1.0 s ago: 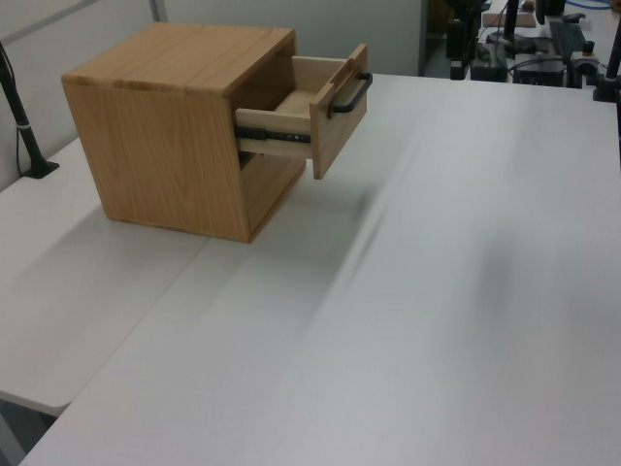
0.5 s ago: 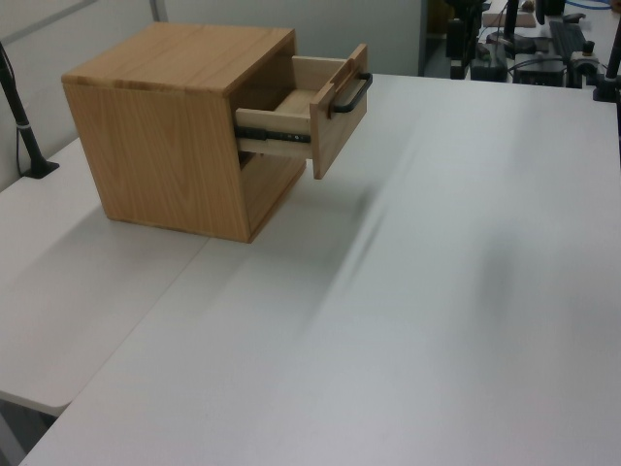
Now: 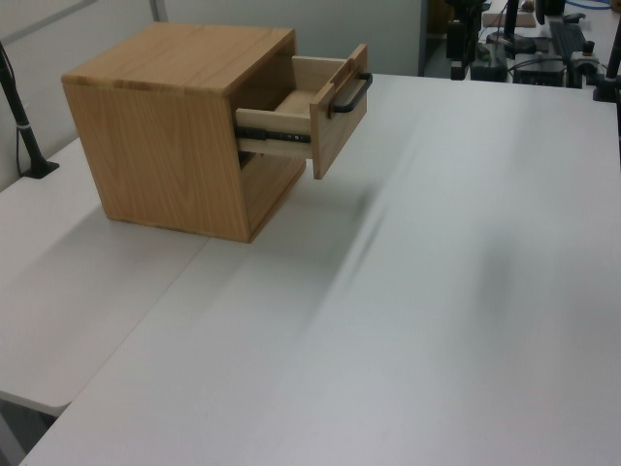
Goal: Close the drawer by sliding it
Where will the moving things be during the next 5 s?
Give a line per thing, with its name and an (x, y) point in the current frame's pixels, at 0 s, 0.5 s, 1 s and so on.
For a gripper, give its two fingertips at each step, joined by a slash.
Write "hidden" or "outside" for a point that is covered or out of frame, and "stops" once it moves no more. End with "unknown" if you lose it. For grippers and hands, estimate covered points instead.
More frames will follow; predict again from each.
wooden drawer with black handle: (309, 109) (309, 109) (309, 109) (309, 109) (309, 109) (303, 108) (272, 104) (240, 101) (235, 100) stops
gripper: (468, 61)/(457, 79) (464, 76)/(461, 81) (455, 82)/(455, 82) (430, 106)/(429, 107) (394, 119)/(394, 119) (365, 118)/(364, 118) (326, 107)/(325, 107) (290, 101)/(289, 102) (284, 98)/(283, 98) (281, 98)/(280, 99) (310, 113)/(310, 114)

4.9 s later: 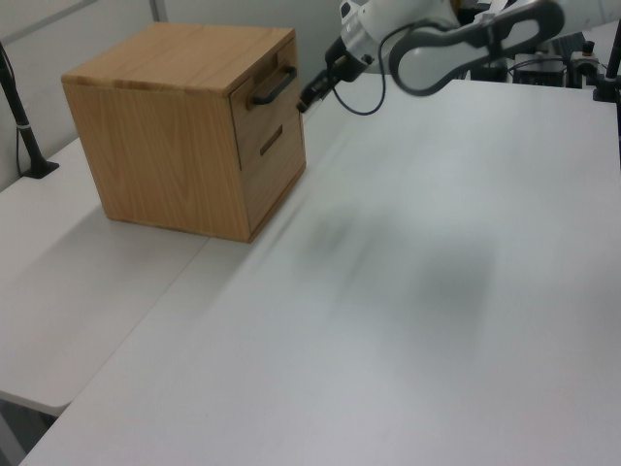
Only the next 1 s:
gripper: (302, 110)/(301, 110) (372, 112)/(372, 113) (452, 78)/(451, 79)

